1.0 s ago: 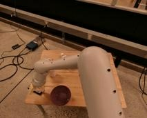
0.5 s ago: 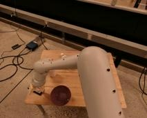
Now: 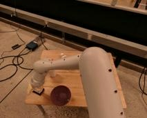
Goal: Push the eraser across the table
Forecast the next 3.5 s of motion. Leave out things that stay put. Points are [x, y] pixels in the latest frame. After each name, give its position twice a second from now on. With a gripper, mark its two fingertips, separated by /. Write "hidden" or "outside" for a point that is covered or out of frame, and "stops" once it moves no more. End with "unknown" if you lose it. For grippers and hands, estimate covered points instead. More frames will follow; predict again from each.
black rectangular eraser: [37, 90] [36, 89] [36, 89] [35, 89] [34, 89] [30, 87] [24, 89] [12, 105]
robot's right gripper: [27, 95]/[41, 91] [29, 96]/[42, 92] [31, 96]/[43, 92] [30, 97]/[42, 93] [29, 98]/[41, 93] [24, 97]/[37, 92] [18, 94]/[30, 88] [13, 90]/[25, 84]

